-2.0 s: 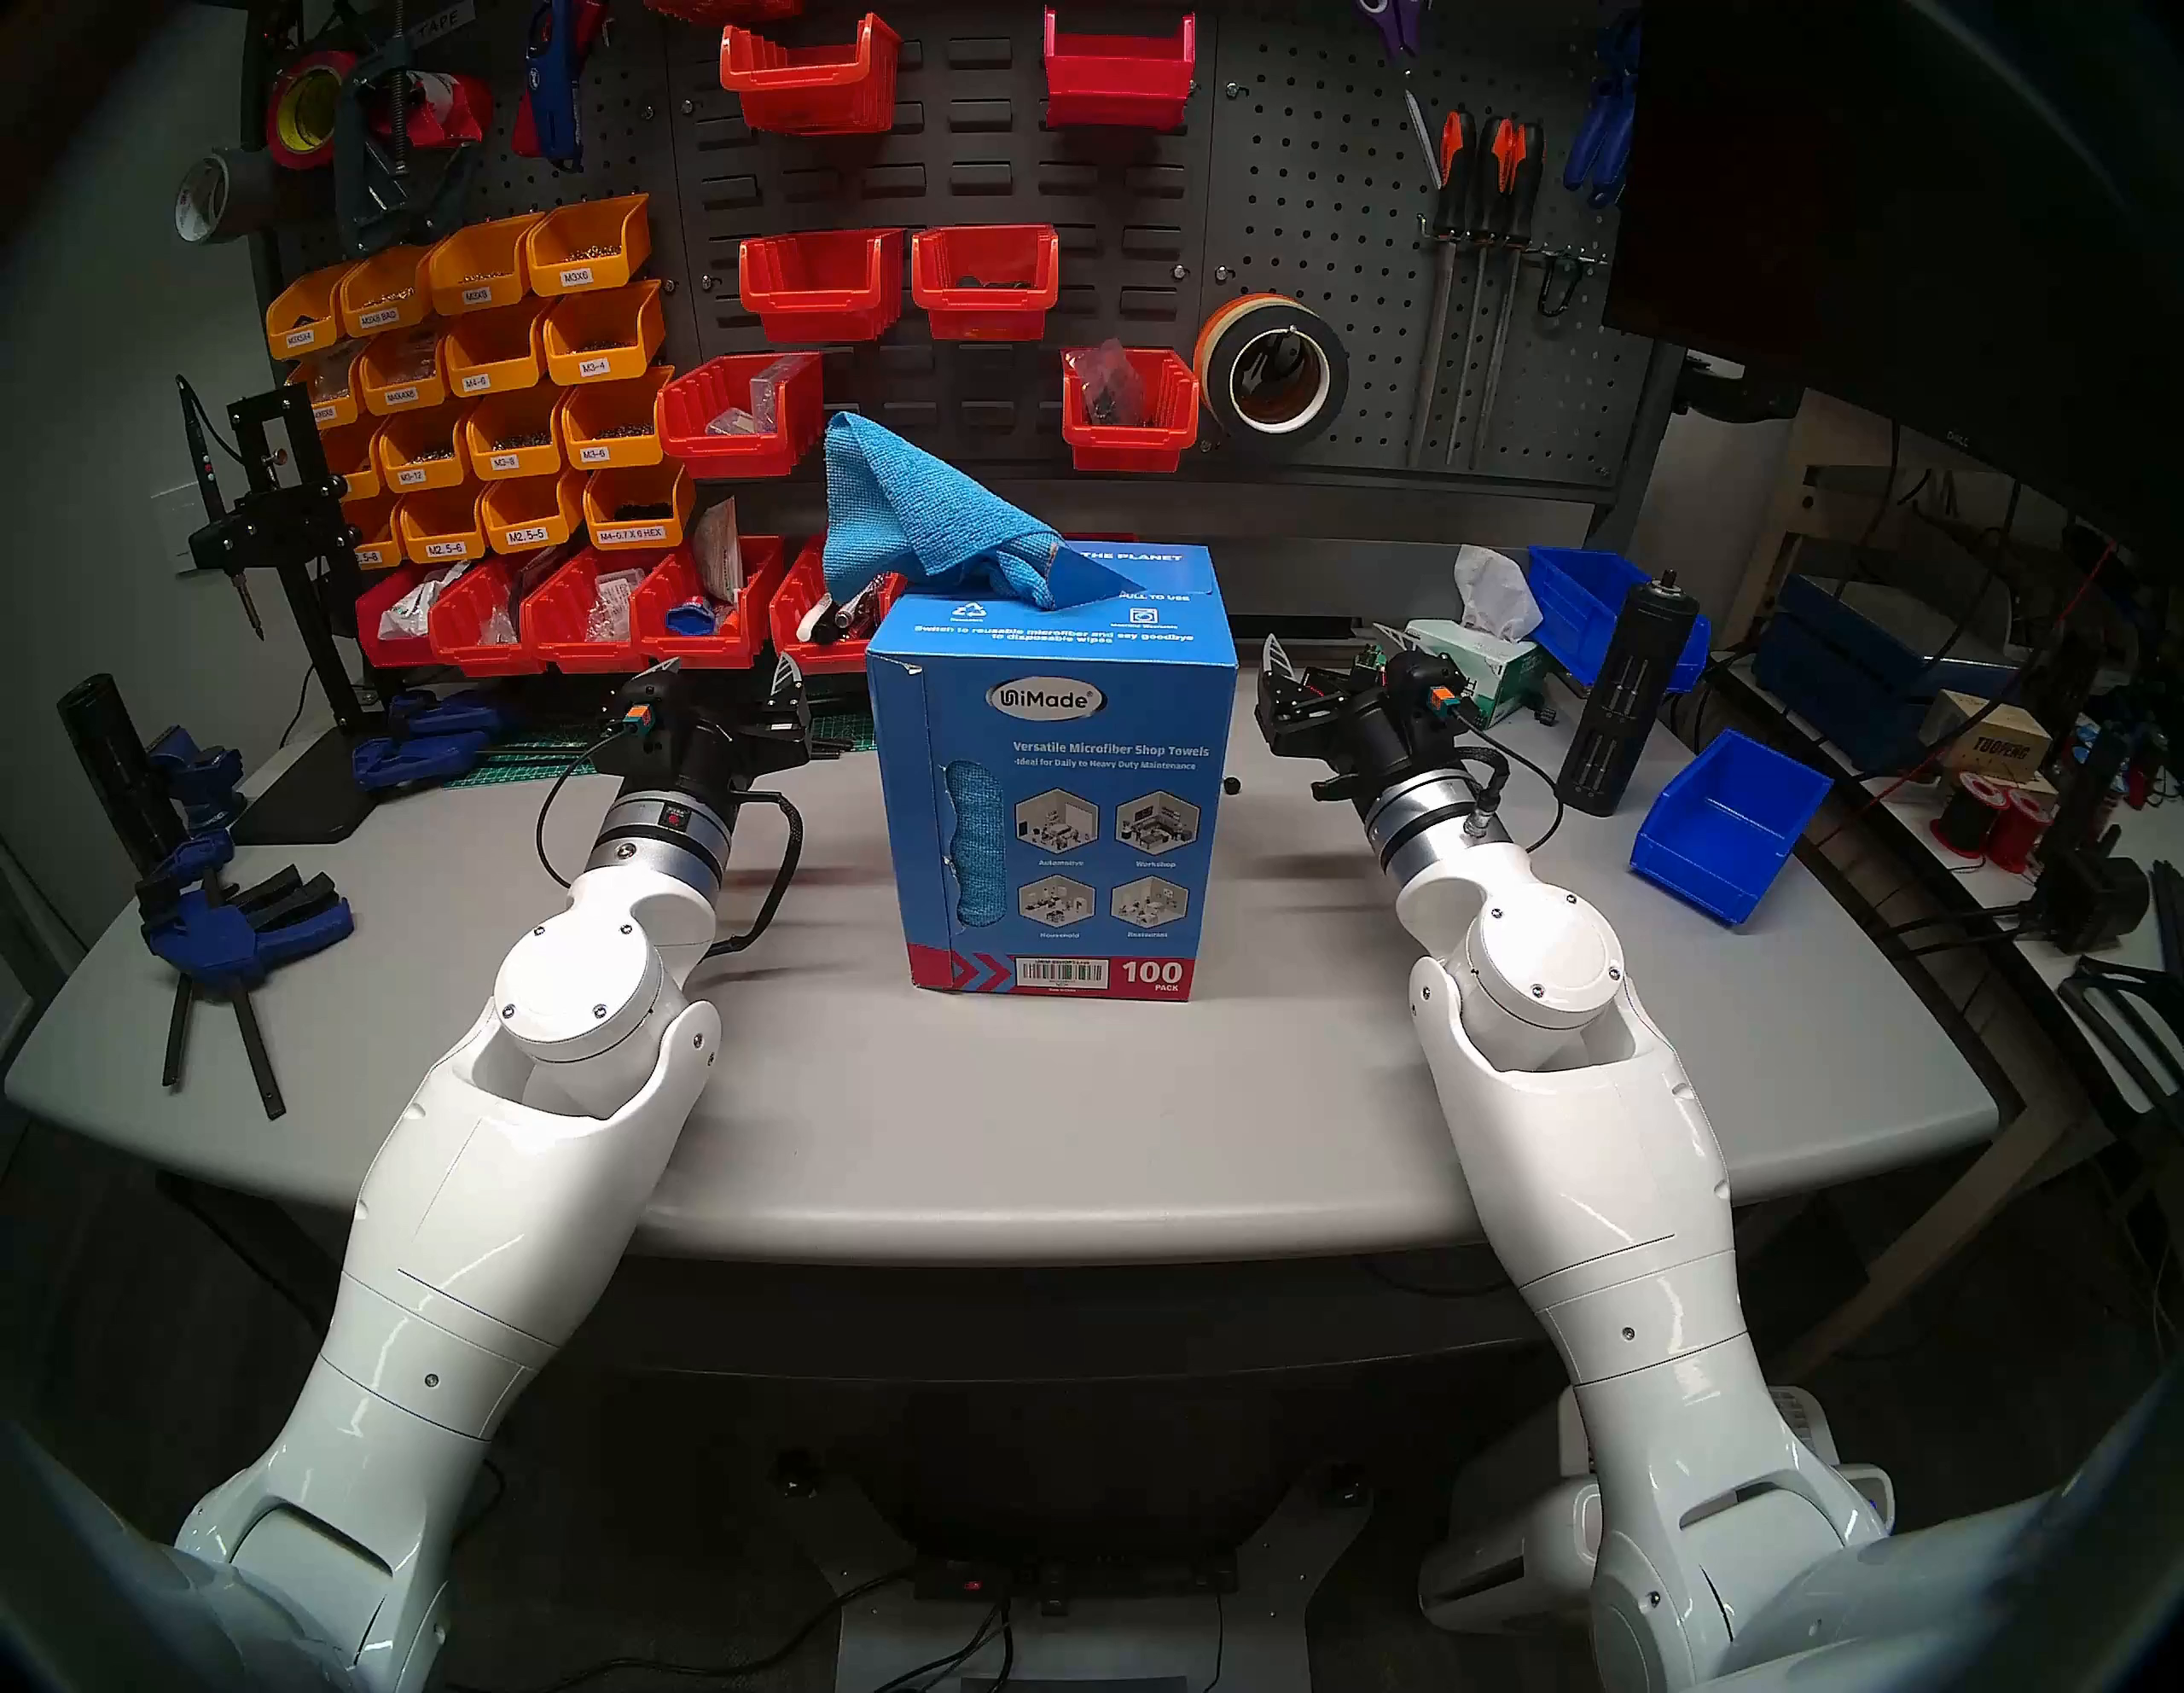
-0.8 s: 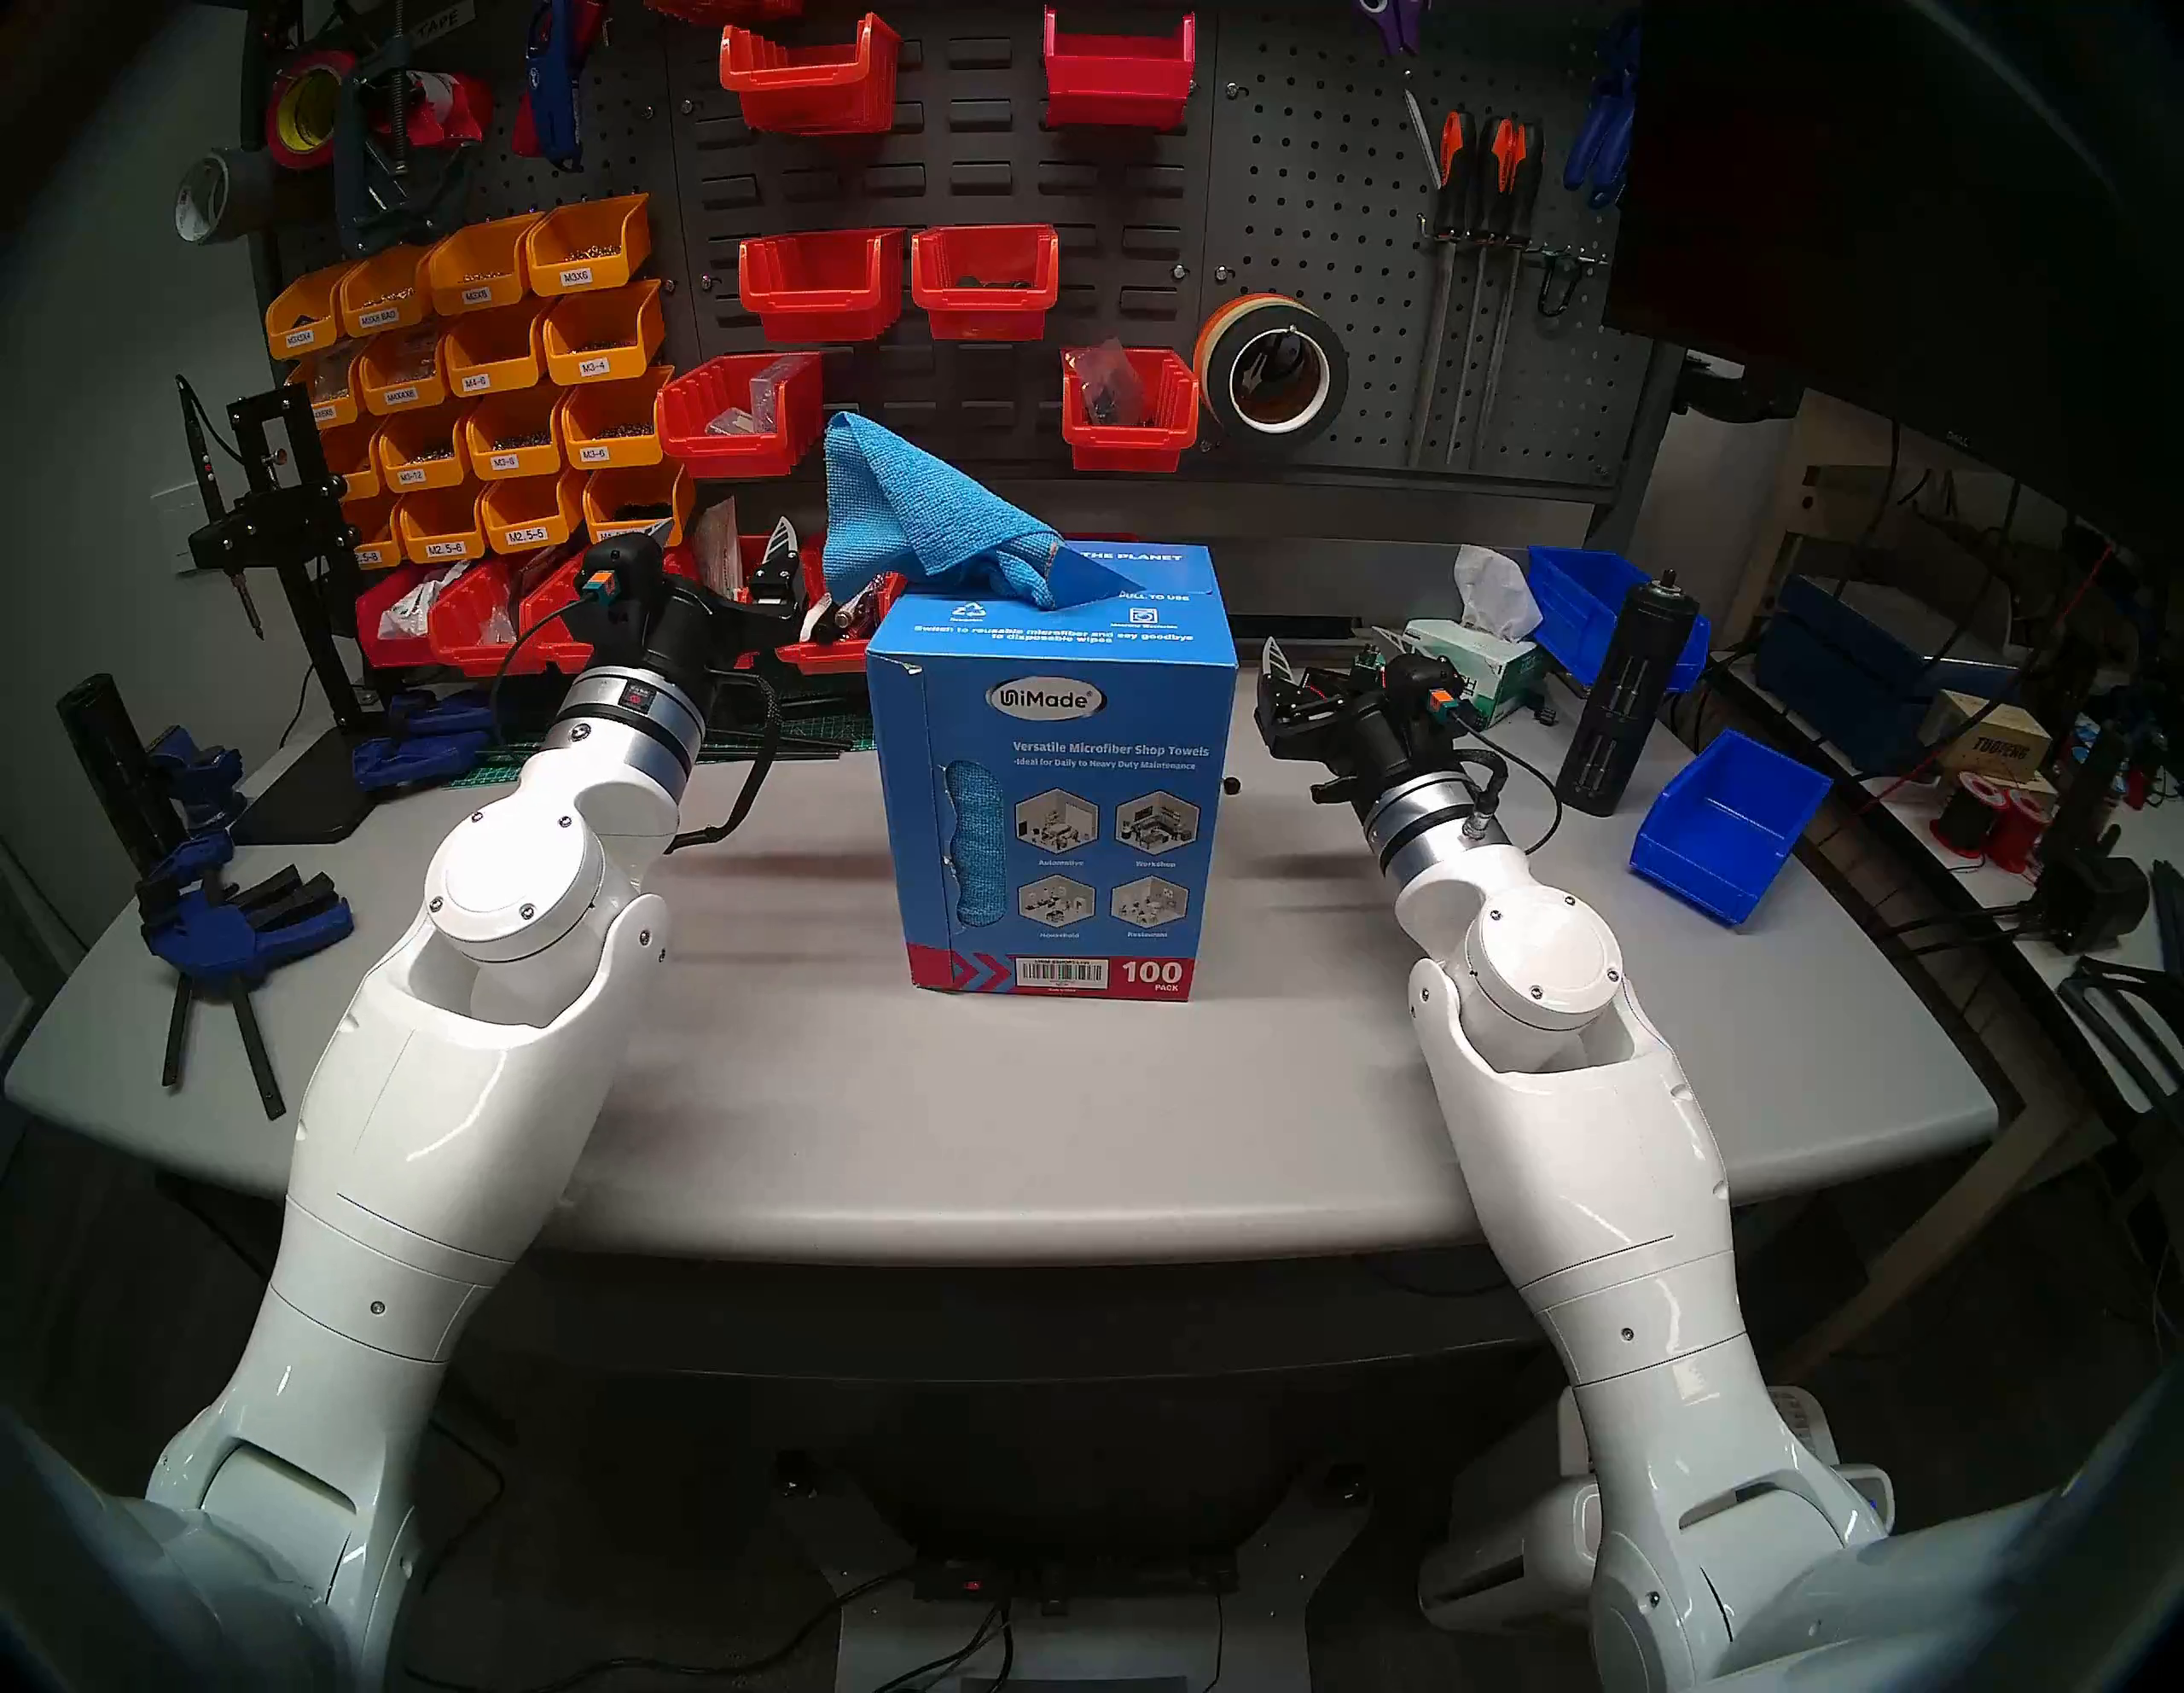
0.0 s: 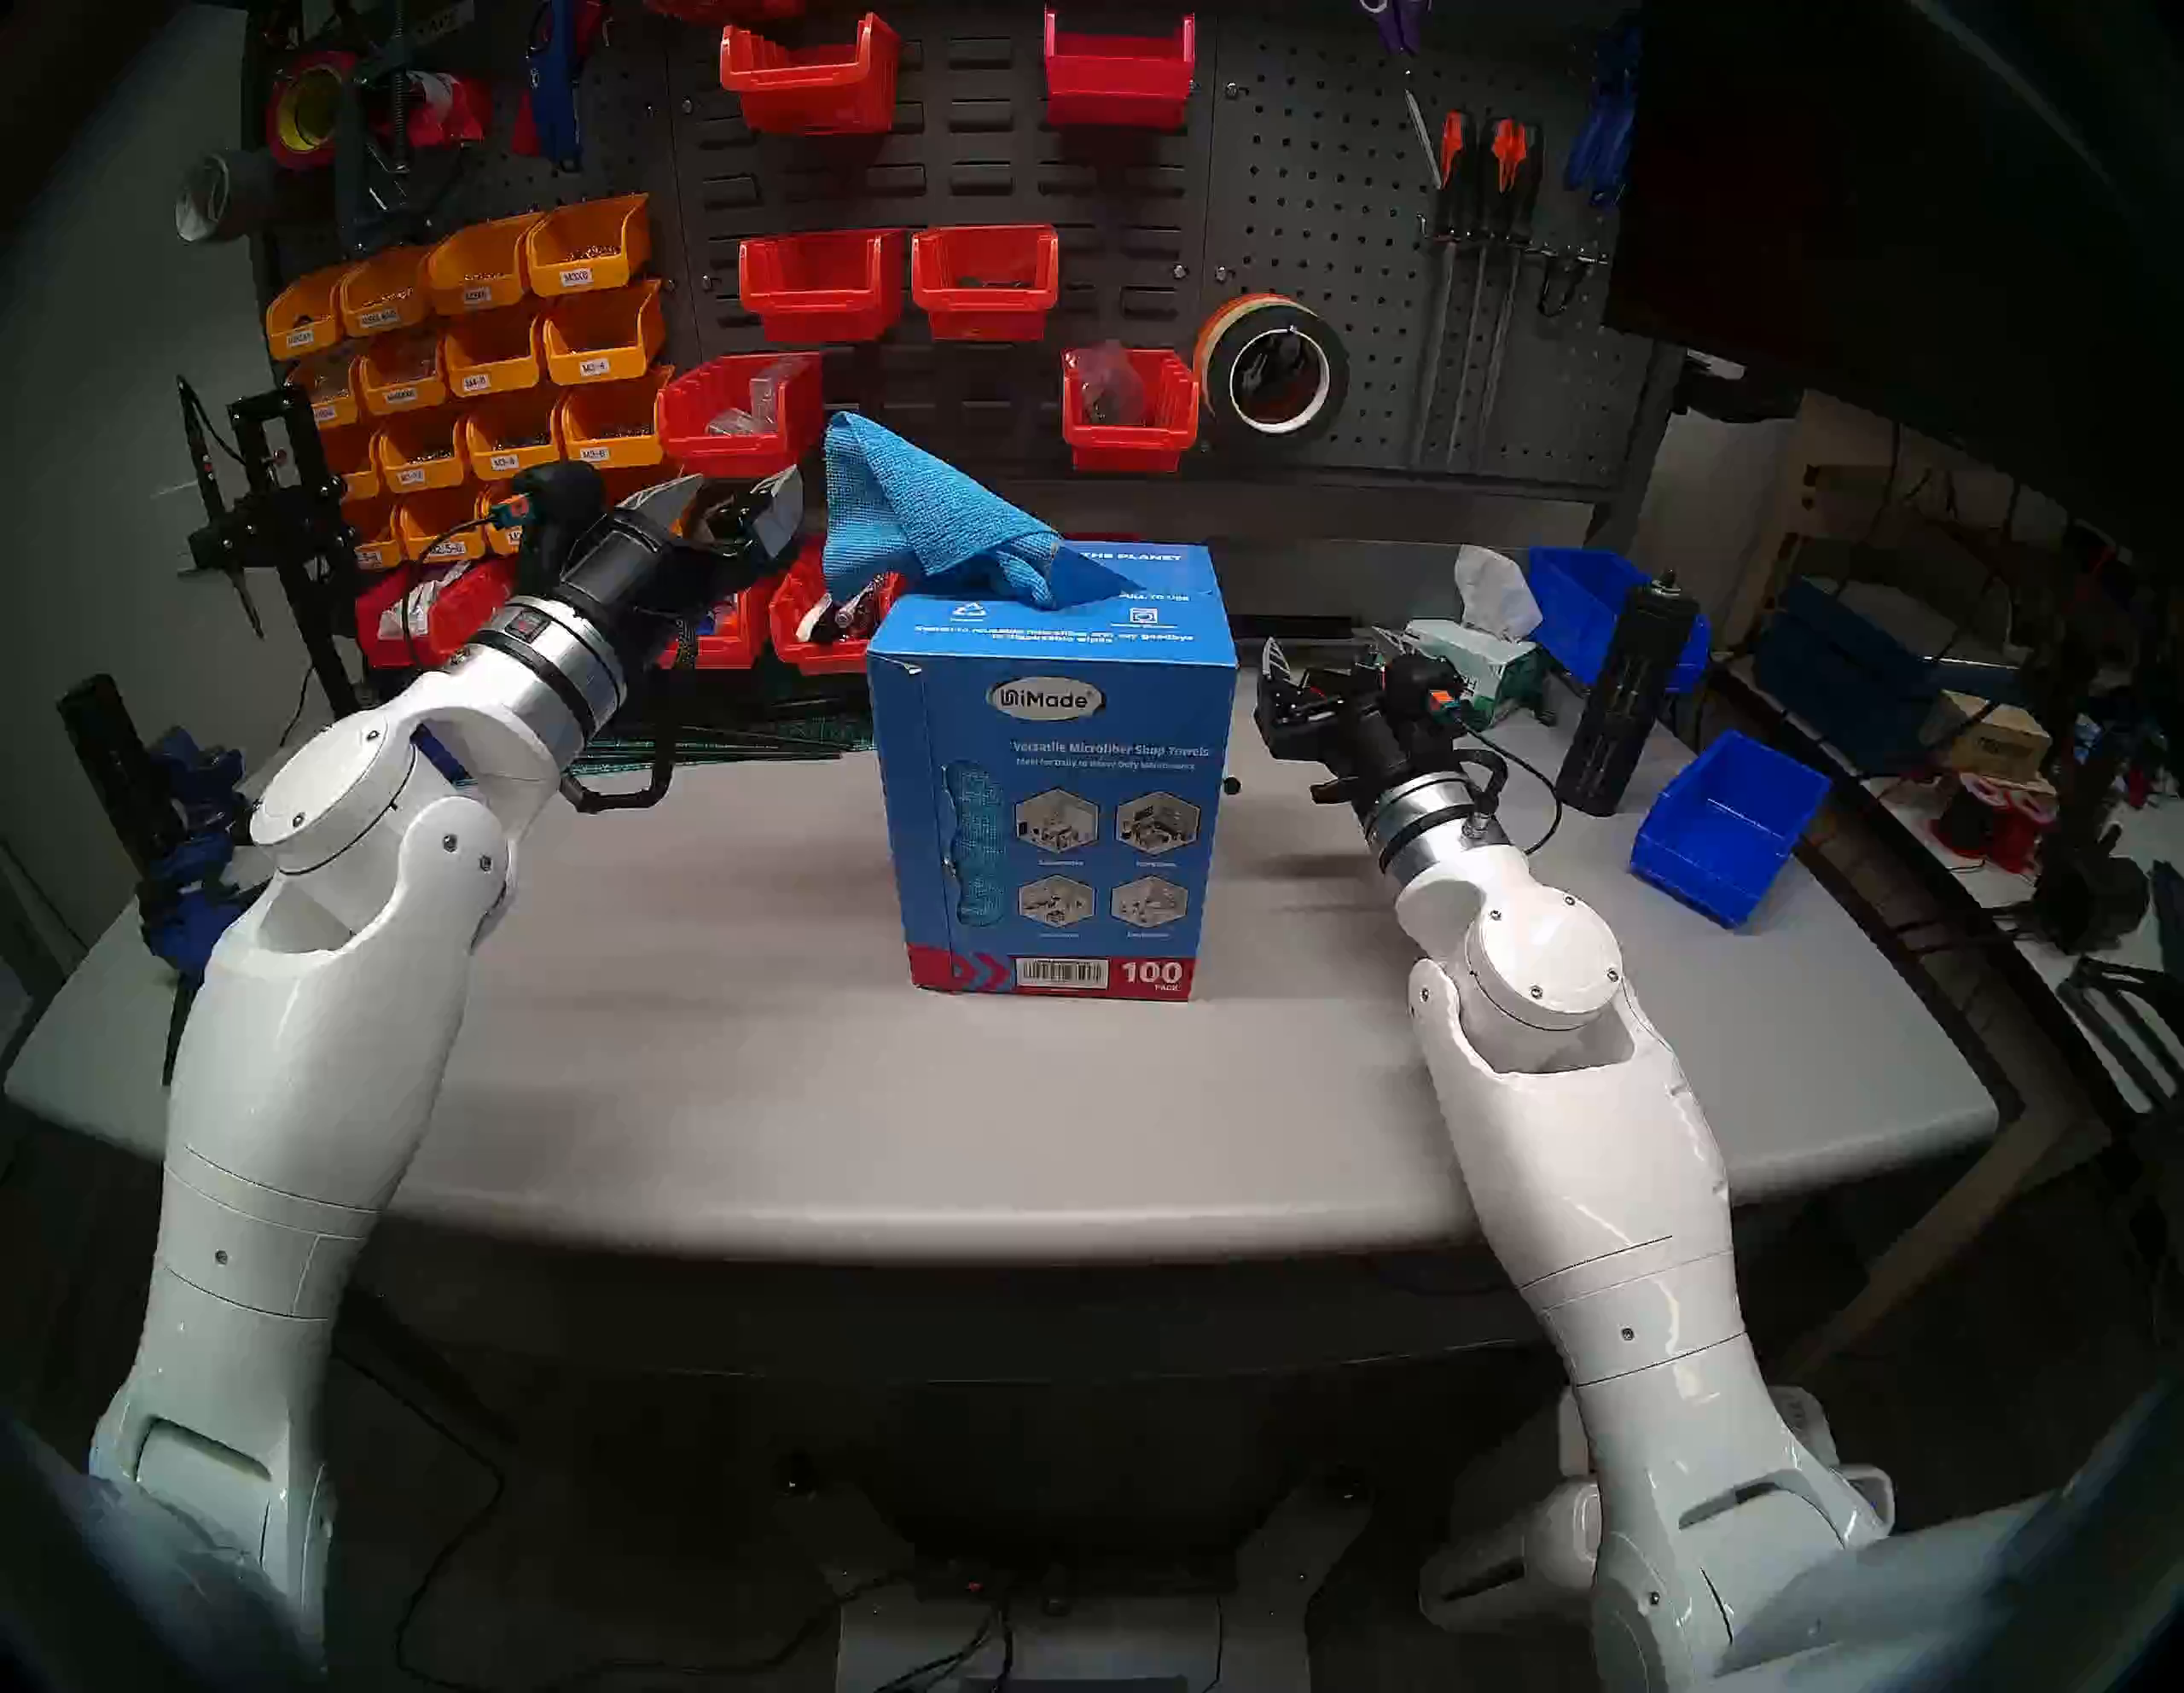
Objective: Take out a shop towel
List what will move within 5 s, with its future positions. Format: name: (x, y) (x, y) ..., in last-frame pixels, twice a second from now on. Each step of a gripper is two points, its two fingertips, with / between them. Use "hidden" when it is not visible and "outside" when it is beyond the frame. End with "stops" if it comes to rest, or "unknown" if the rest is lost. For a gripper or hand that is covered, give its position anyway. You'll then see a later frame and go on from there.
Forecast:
robot's left gripper: (666, 506)/(761, 500) (652, 527)/(722, 512) (674, 516)/(720, 493) (689, 547)/(731, 518) (689, 563)/(737, 532) (689, 566)/(739, 536) (689, 565)/(740, 536) (662, 480)/(691, 447) (646, 431)/(613, 374) (739, 452)/(701, 382) (785, 403)/(737, 312)

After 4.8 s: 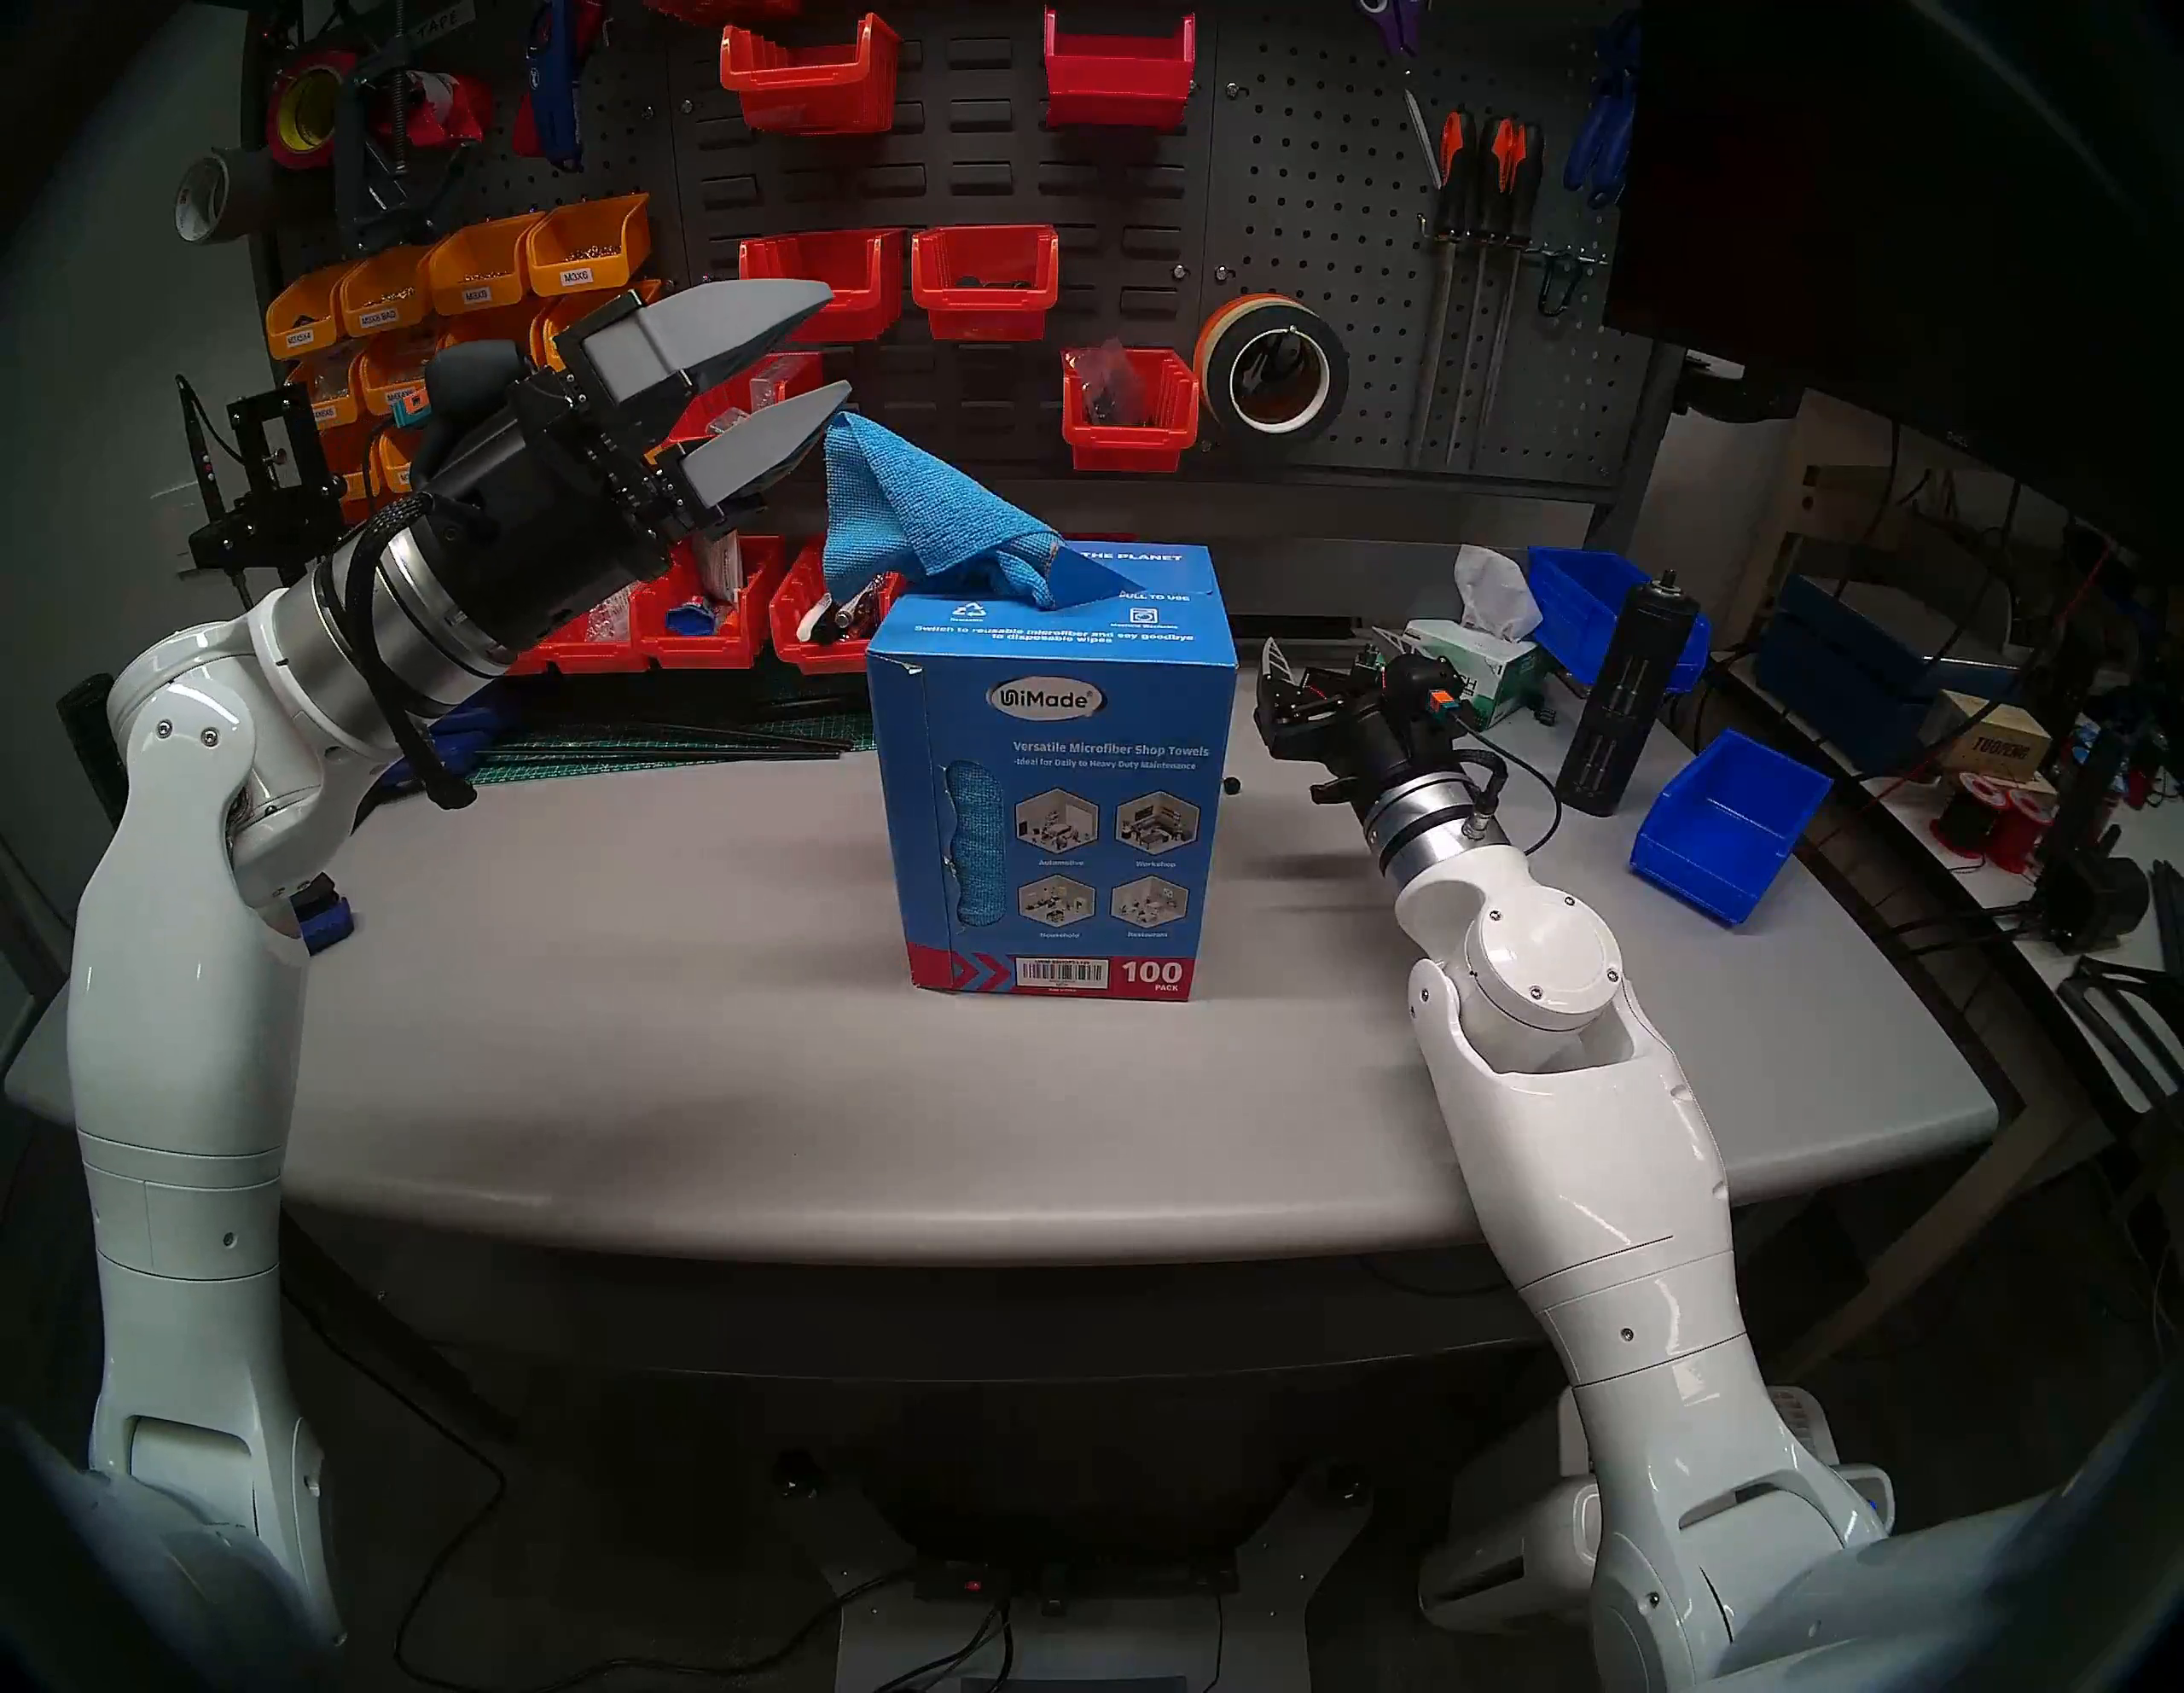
robot's left gripper: (766, 425)/(726, 344) (822, 413)/(770, 313) (849, 542)/(816, 451) (842, 560)/(818, 475) (838, 575)/(834, 502) (844, 578)/(856, 515) (847, 592)/(871, 539) (849, 600)/(882, 553) (860, 594)/(900, 552) (870, 592)/(916, 555) (858, 612)/(916, 590)

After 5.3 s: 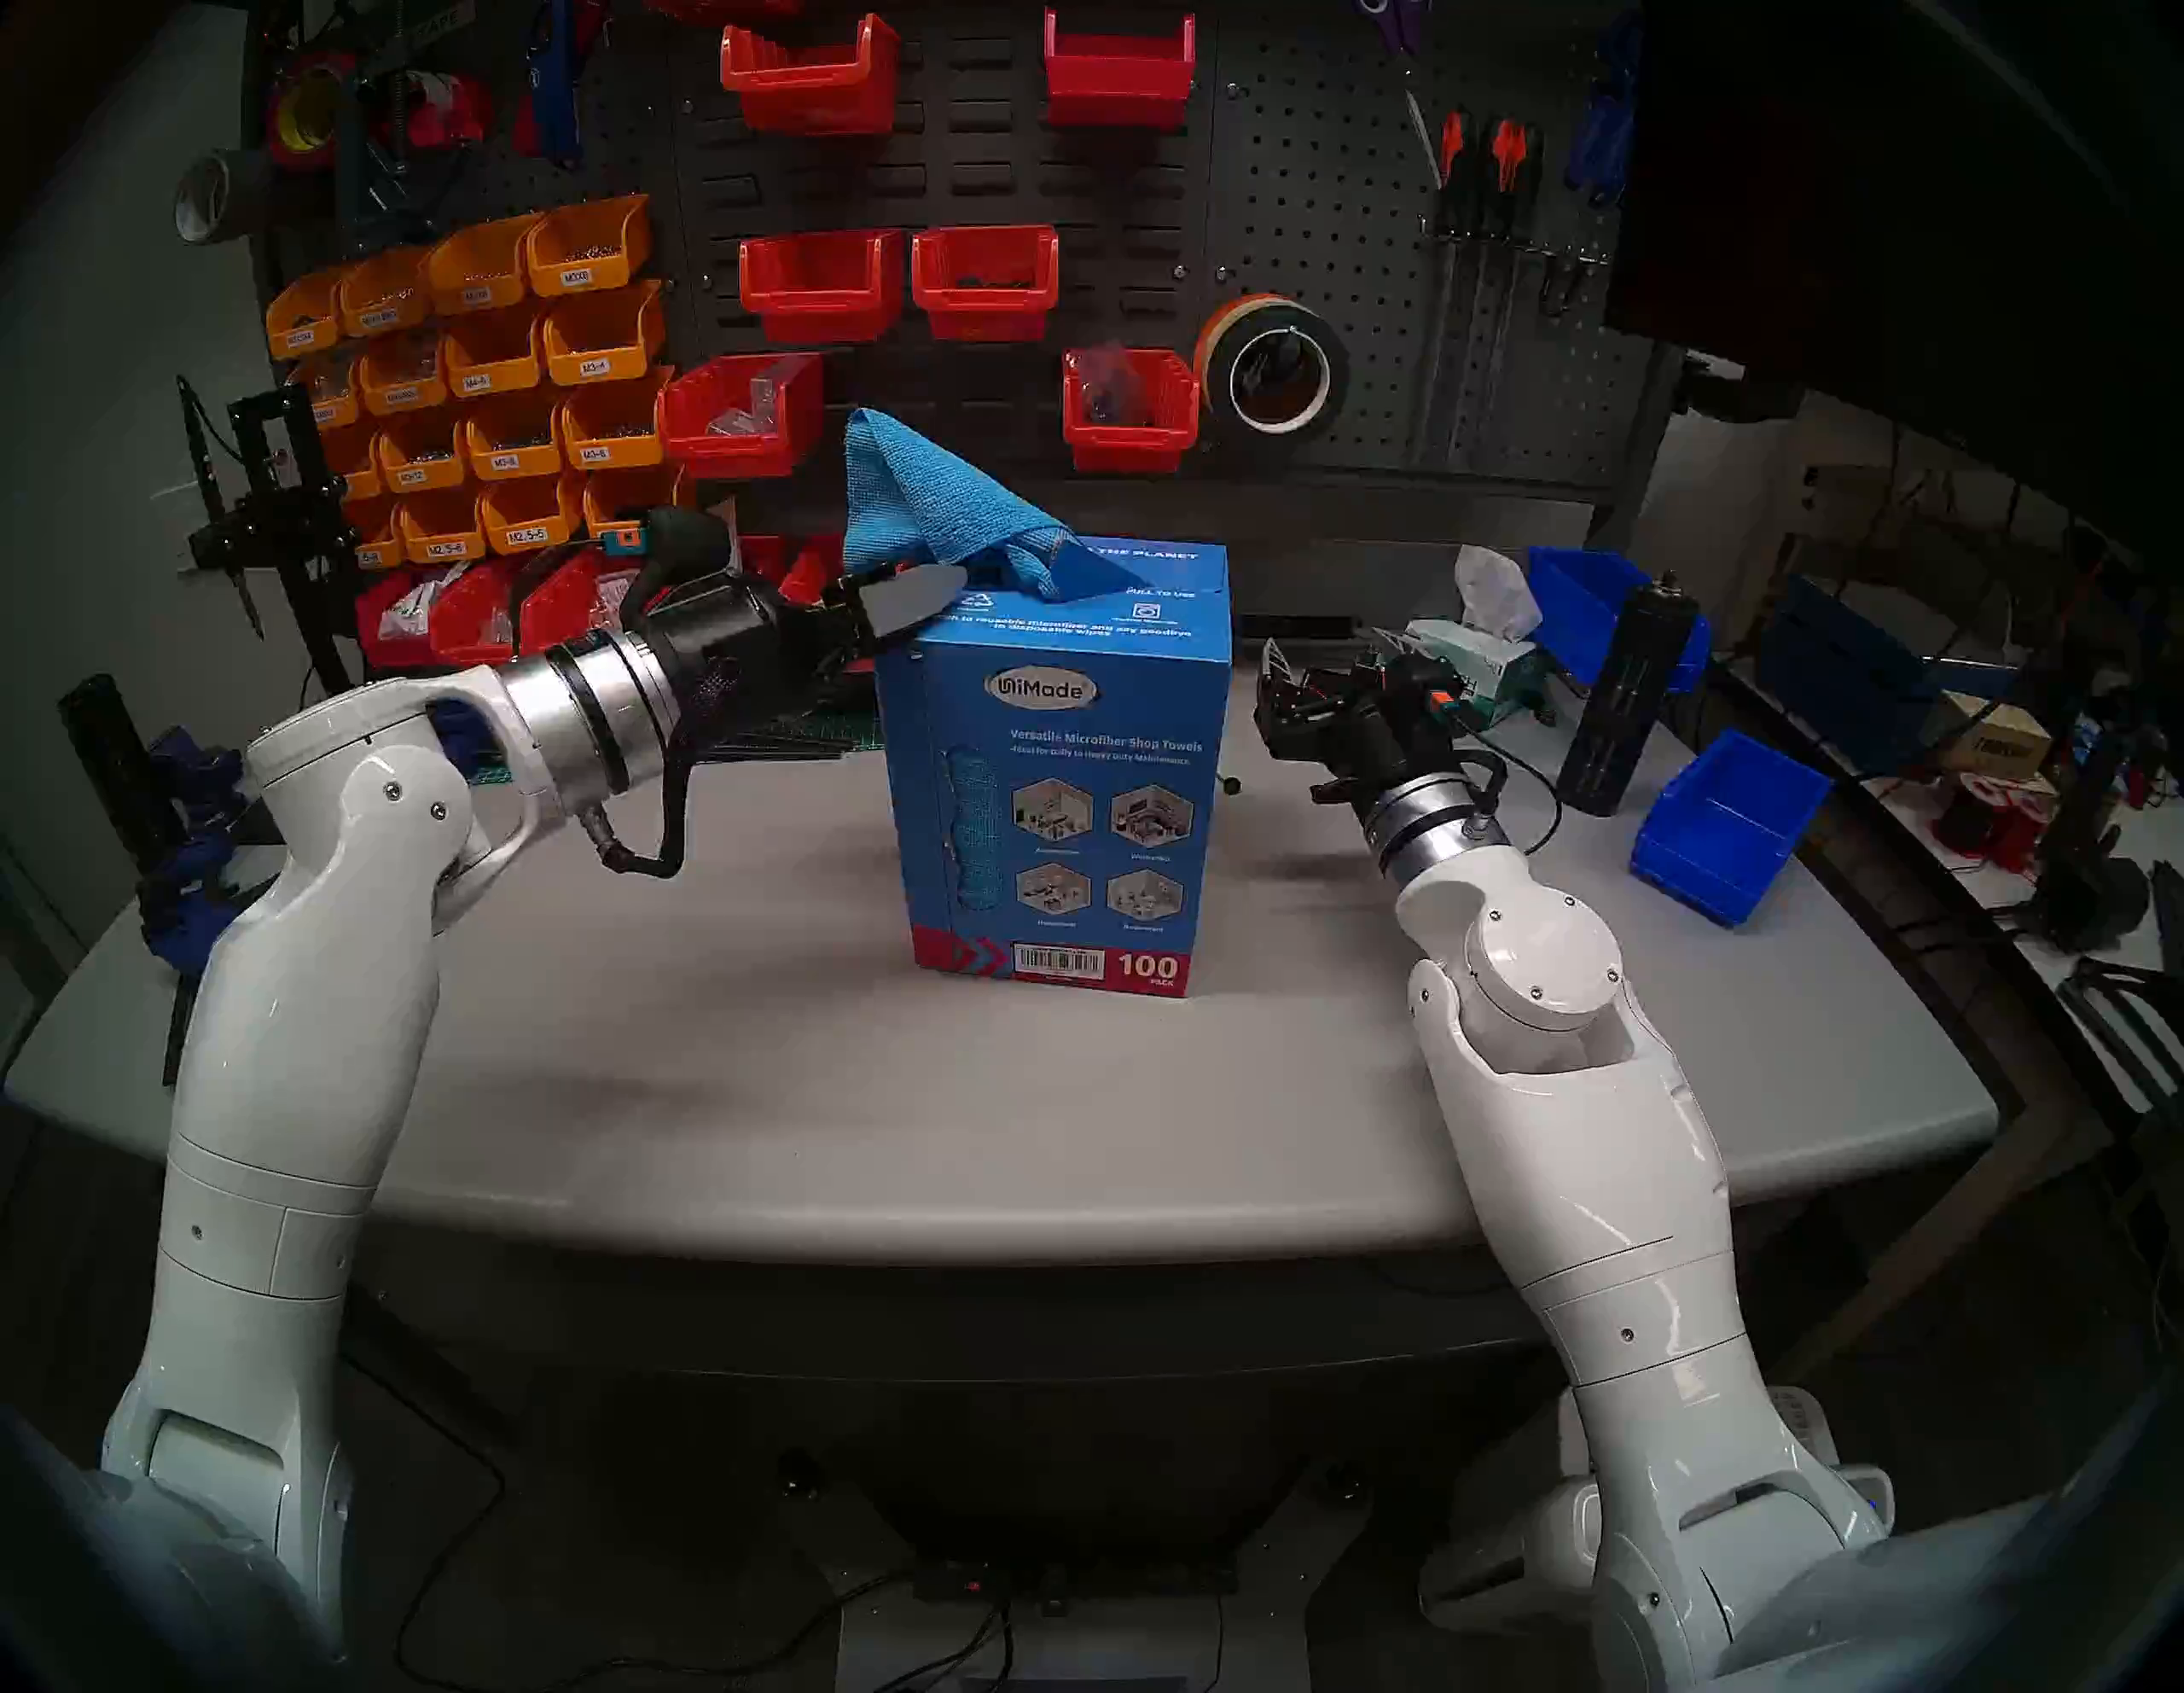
robot's left gripper: (844, 609)/(906, 591) (827, 591)/(895, 576) (825, 569)/(893, 552) (829, 546)/(896, 525) (835, 534)/(899, 511) (830, 532)/(893, 506) (830, 535)/(892, 508) (848, 537)/(909, 509) (862, 532)/(923, 503) (876, 522)/(908, 507) (866, 511)/(868, 510)

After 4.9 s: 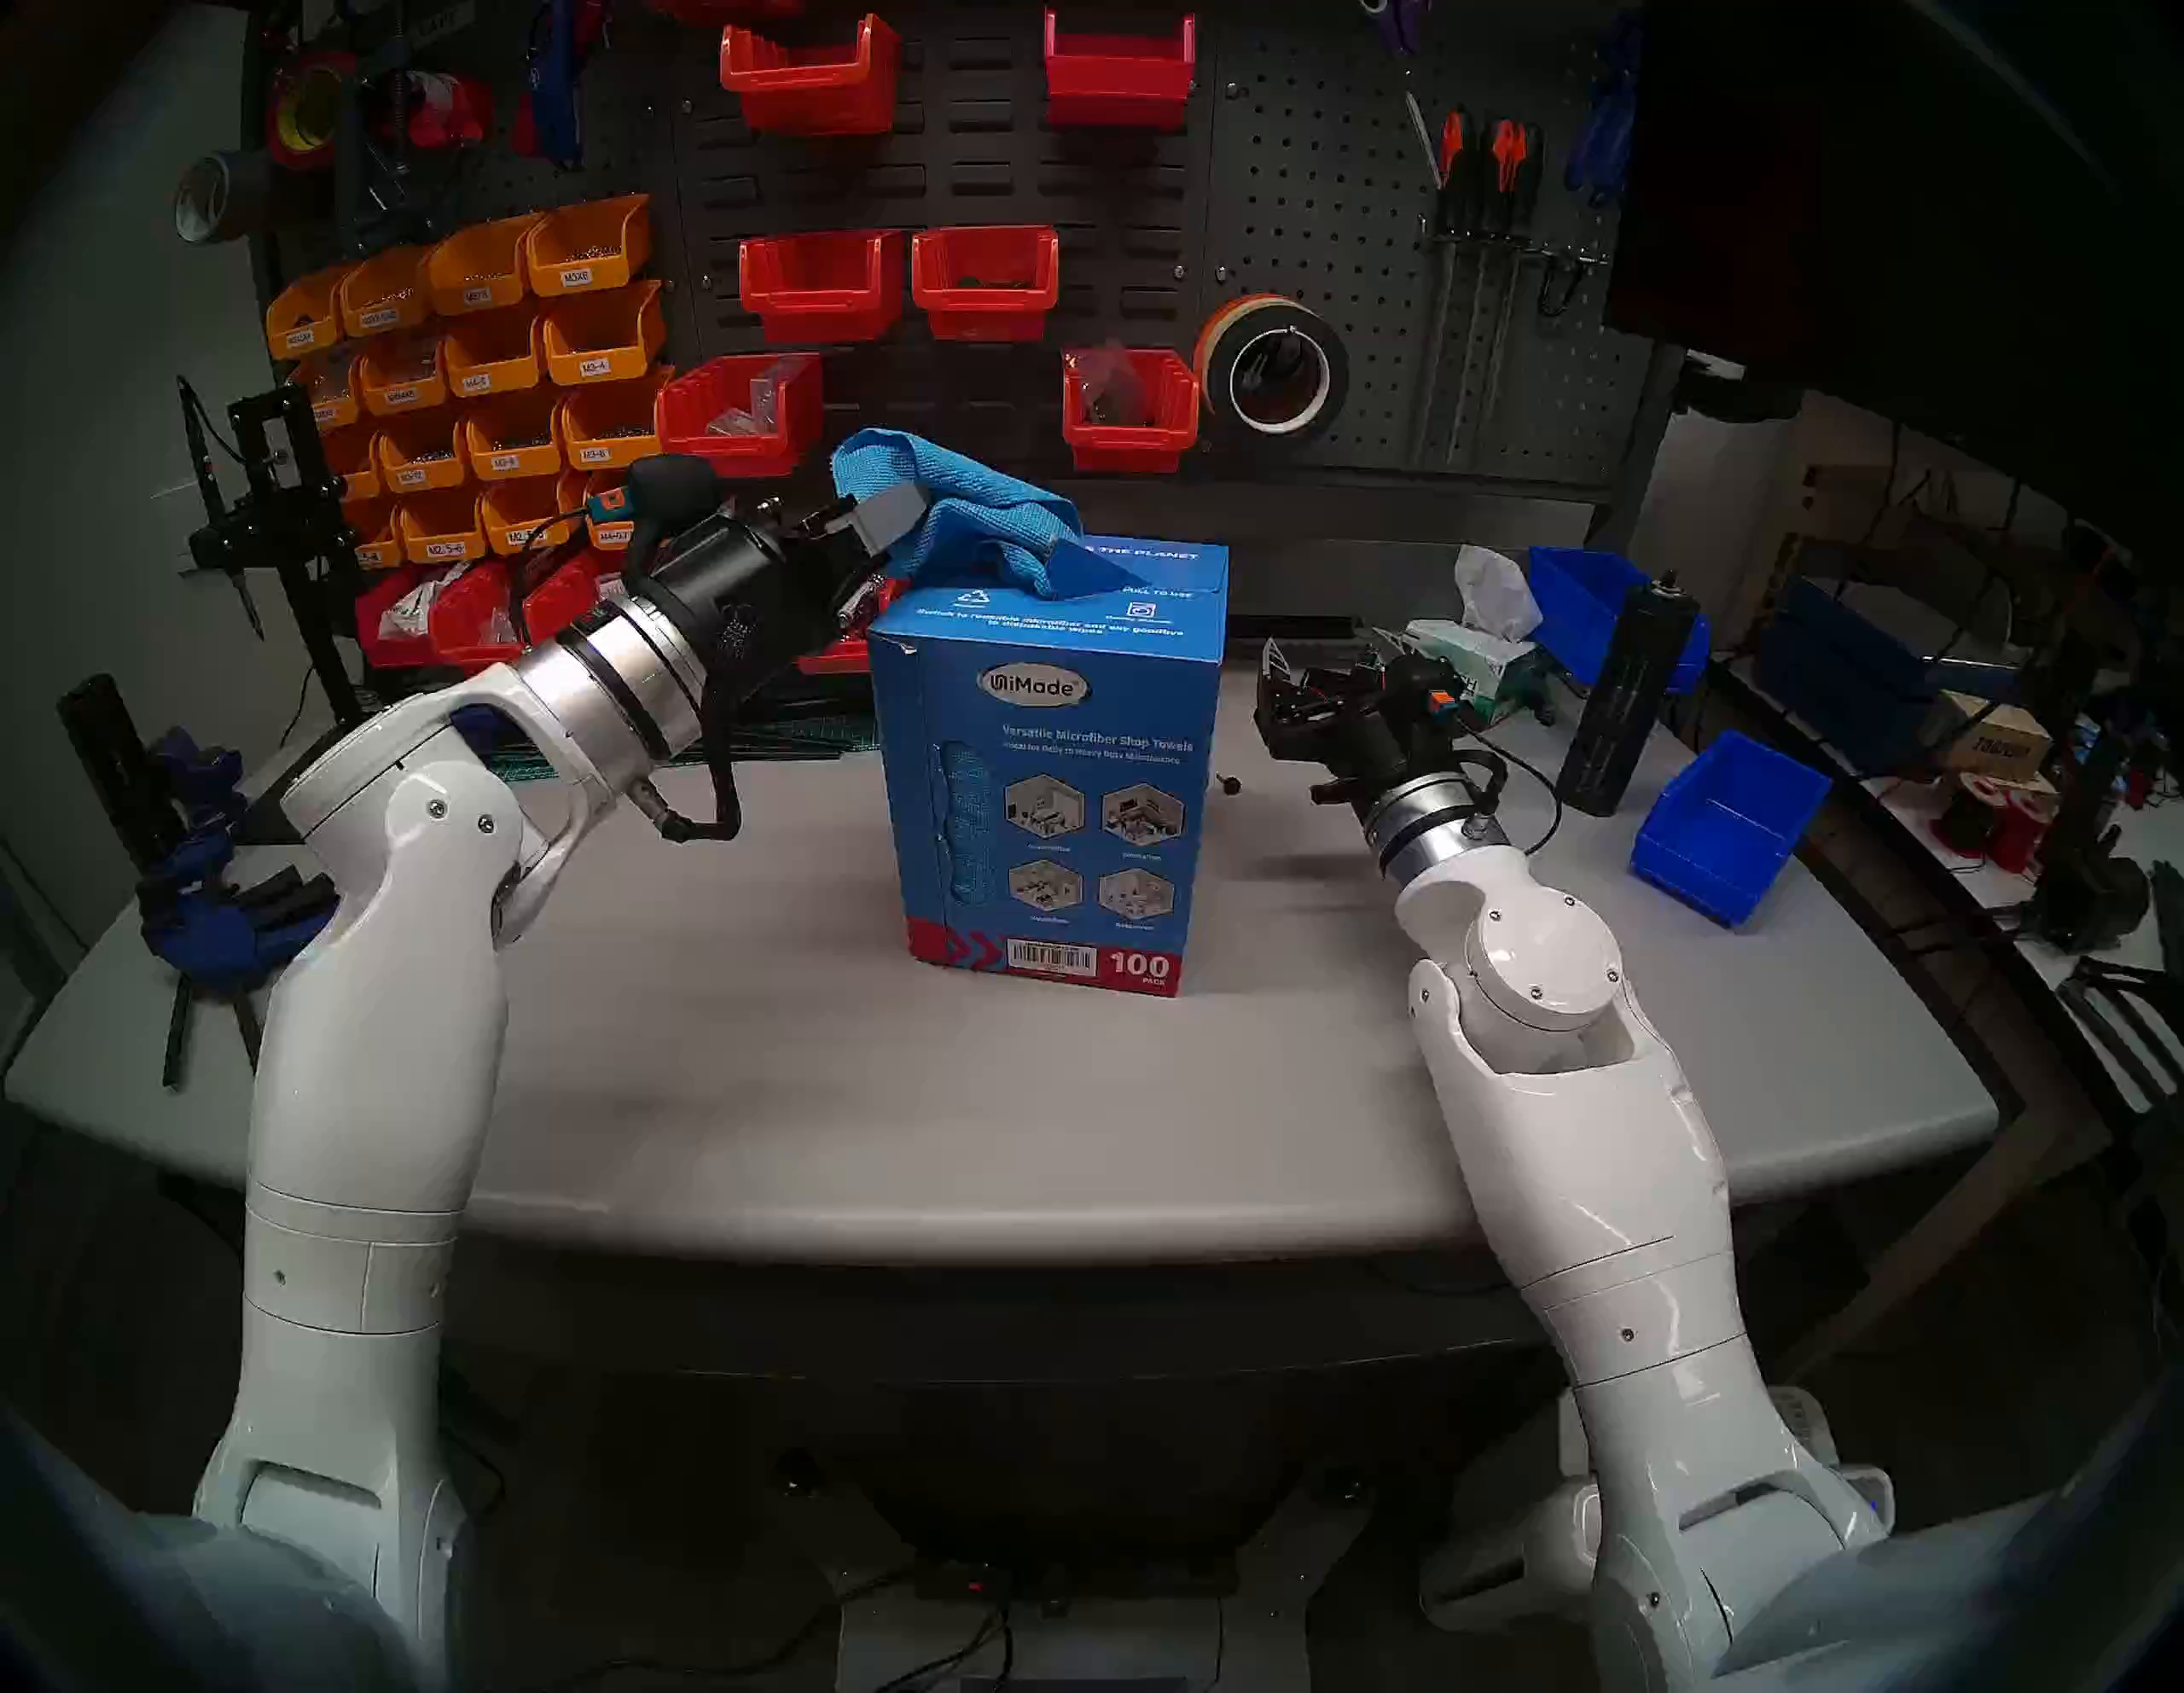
blue shop towel: (955, 512) (925, 502) (910, 454) (902, 391) (889, 350) (877, 309) (866, 273) (862, 259) (857, 248) stops
robot's left gripper: (876, 514)/(878, 512) (815, 488)/(817, 487) (783, 406)/(786, 404) (773, 319)/(776, 317) (722, 202)/(724, 200) (698, 134)/(699, 132) (692, 110)/(694, 108) (686, 92)/(688, 90) (679, 60)/(681, 58) (670, 55)/(671, 53) (659, 53)/(661, 50)

